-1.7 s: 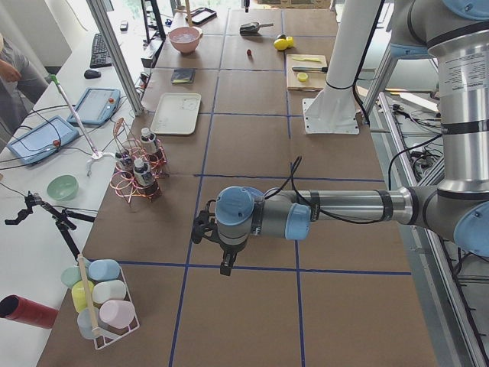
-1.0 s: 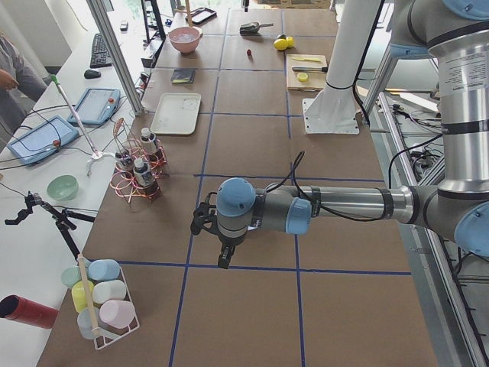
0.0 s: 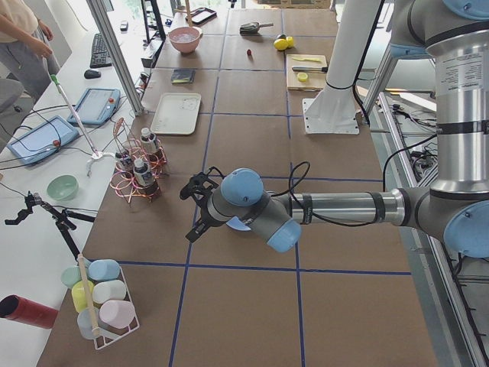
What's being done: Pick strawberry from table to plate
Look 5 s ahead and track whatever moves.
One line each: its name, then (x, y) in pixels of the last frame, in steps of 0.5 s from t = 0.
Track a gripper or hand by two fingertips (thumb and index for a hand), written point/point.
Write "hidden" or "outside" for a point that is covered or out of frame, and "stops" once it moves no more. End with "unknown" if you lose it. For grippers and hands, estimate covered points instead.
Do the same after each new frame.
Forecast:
blue plate: (244, 209) (244, 209) (244, 209) (244, 209) (244, 209) (244, 193) (241, 151) (245, 127) (252, 111) stops
left gripper: (189, 240)/(193, 234) (204, 246)/(207, 239) (220, 251)/(222, 244) (230, 246)/(232, 239) (238, 237)/(240, 230) (239, 221)/(240, 214) (235, 175)/(236, 169) (240, 147)/(241, 142) (249, 127)/(250, 122) (226, 152)/(227, 147) (203, 177)/(204, 172)
human hand on the left: (50, 50)/(50, 57) (53, 51)/(53, 58) (57, 53)/(56, 60) (70, 42)/(70, 49) (88, 26)/(89, 32) outside outside outside outside outside outside

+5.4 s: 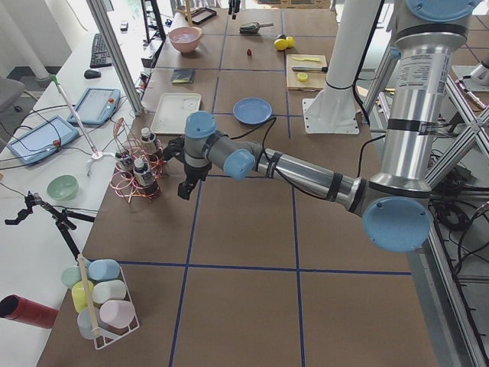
red strawberry: (249, 53) (249, 53) (249, 53) (249, 53) (249, 53) (244, 58) (239, 63) (240, 85) (244, 106) (249, 110) (251, 112)
left gripper: (183, 199)/(185, 193) (197, 242)/(198, 235) (206, 273)/(207, 264) (206, 272)/(207, 264) (206, 271)/(206, 263) (206, 272)/(207, 264) (207, 273)/(208, 264) (207, 270)/(209, 261) stops
right gripper: (234, 19)/(230, 15) (238, 33)/(235, 27) (242, 44)/(240, 37) (246, 49)/(244, 44) (249, 54)/(248, 50) (244, 60)/(243, 56) (239, 65)/(238, 61) (240, 86)/(240, 83) (244, 108)/(244, 104) (249, 112)/(249, 108) (252, 114)/(249, 110)

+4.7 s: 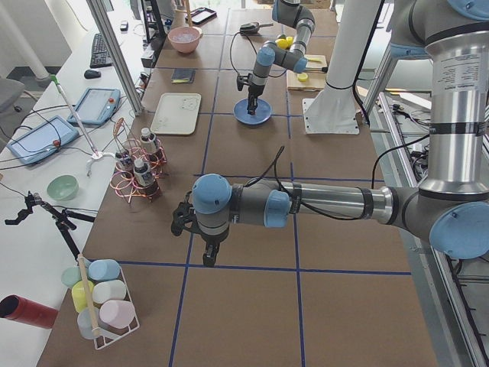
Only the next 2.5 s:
left gripper: (209, 267)/(209, 258) (209, 267)/(210, 258) (212, 269)/(213, 260) (216, 271)/(217, 263) stops
right gripper: (251, 114)/(251, 109) (252, 115)/(248, 111) (240, 84)/(235, 79) (227, 48)/(220, 41) (227, 25)/(221, 19) (238, 12)/(234, 9)
human hand on the left: outside outside outside (50, 10)/(51, 16) (44, 12)/(45, 18) (32, 15)/(34, 21)

